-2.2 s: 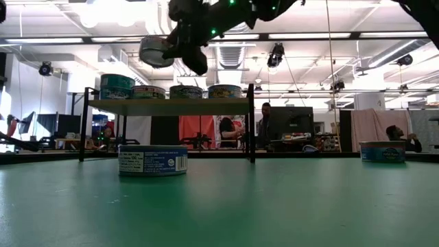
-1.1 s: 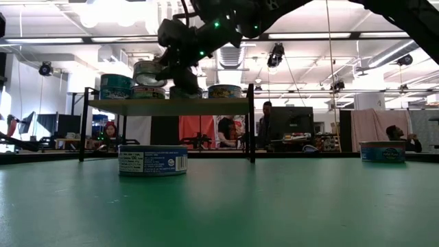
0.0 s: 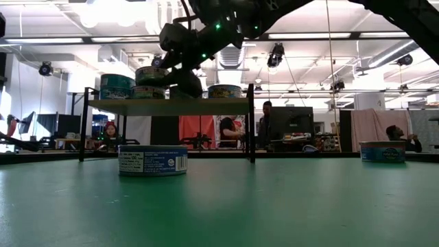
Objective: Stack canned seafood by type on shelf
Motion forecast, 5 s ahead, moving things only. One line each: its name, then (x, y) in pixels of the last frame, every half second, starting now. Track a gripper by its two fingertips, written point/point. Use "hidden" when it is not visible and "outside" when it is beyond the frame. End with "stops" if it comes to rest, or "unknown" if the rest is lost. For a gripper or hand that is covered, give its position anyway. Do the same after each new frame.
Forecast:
robot's right gripper: (159, 82)/(158, 71) (158, 81)/(158, 66) (157, 77)/(157, 60) (158, 78)/(158, 64) (158, 82)/(159, 64) (164, 86)/(167, 66) (162, 84)/(166, 64) (164, 80)/(169, 62) (160, 73)/(166, 56) (160, 76)/(167, 59) (167, 71)/(174, 55)

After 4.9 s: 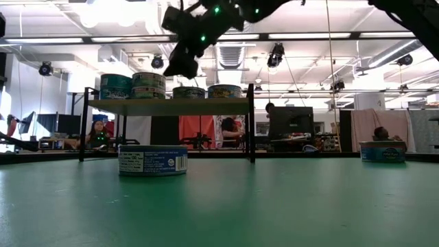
robot's right gripper: (164, 73)/(170, 56) (184, 57)/(190, 54) (186, 58)/(188, 58) (188, 81)/(188, 81) (187, 86)/(187, 86) (186, 87)/(186, 87) (184, 86)/(184, 86) (183, 86)/(183, 86) (183, 78)/(183, 78) (189, 42)/(189, 42) (233, 42)/(233, 42)

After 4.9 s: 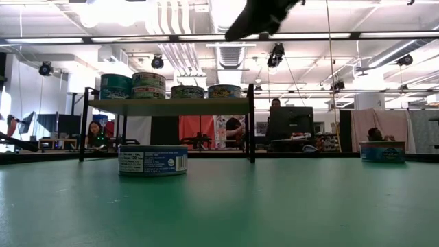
robot's left gripper: outside outside (146, 34)/(134, 24) (124, 57)/(112, 53) (111, 21)/(103, 19) outside outside outside outside outside outside
robot's right gripper: (225, 40)/(225, 40) (252, 70)/(252, 70) (272, 69)/(272, 69) (409, 109)/(409, 109) outside outside outside outside outside (397, 109)/(397, 109) outside

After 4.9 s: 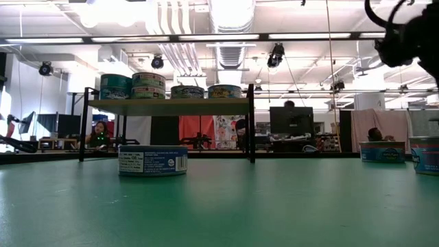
blue and pink salmon can: (429, 156) (418, 156) (382, 156) (354, 156) (354, 156) (354, 156) (354, 156) (348, 156) (338, 156) (326, 156) (307, 158)
robot's left gripper: outside (130, 2)/(127, 2) (130, 1)/(127, 1) (133, 8)/(127, 6) (171, 12)/(168, 9) (178, 28)/(175, 26) (206, 49)/(205, 50) (214, 60)/(213, 61) (219, 55)/(218, 56) (224, 47)/(224, 47) (236, 64)/(237, 65)
robot's right gripper: outside outside (385, 144)/(385, 144) (327, 112)/(327, 112) (369, 98)/(369, 98) (411, 127)/(411, 128) (402, 149)/(402, 149) (382, 153)/(382, 153) (360, 144)/(360, 144) (350, 144)/(350, 144) (322, 155)/(323, 155)

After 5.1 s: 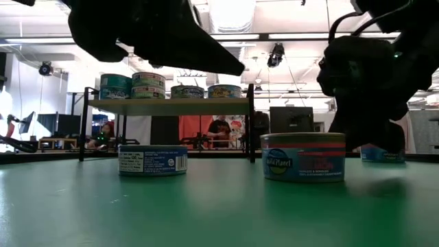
blue and pink salmon can: (303, 158) (303, 158) (303, 158) (305, 157) (298, 146) (294, 138) (299, 138) (304, 139) (310, 135) (294, 74) (253, 21)
robot's left gripper: (241, 66)/(242, 68) (274, 80)/(278, 81) (280, 109)/(284, 113) (276, 134)/(280, 137) (266, 151)/(268, 156) (272, 144)/(275, 148) (286, 131)/(290, 134) (287, 129)/(292, 132) (284, 127)/(288, 131) (227, 69)/(225, 72) (152, 29)/(148, 30)
robot's right gripper: (324, 155)/(324, 155) (334, 122)/(334, 122) (347, 120)/(347, 122) (337, 110)/(340, 121) (324, 92)/(329, 121) (324, 97)/(331, 135) (309, 93)/(319, 126) (294, 117)/(313, 132) (298, 122)/(308, 130) (309, 52)/(317, 68) outside/(256, 12)

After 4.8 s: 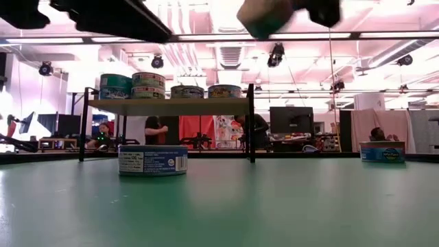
blue and pink salmon can: (265, 16) (235, 29) (234, 50) (233, 71) (233, 77) (234, 79) (234, 80) (234, 80) (232, 80) stops
robot's left gripper: (173, 36)/(170, 38) (139, 22)/(136, 23) (135, 19)/(135, 22) (130, 18)/(131, 24) stops
robot's right gripper: outside/(277, 16) (239, 15)/(242, 32) (235, 50)/(235, 64) (236, 63)/(237, 76) (236, 69)/(238, 81) (237, 73)/(240, 86) (236, 71)/(239, 86) (235, 72)/(239, 86) (233, 74)/(237, 87) (231, 74)/(235, 88) (230, 78)/(235, 91)

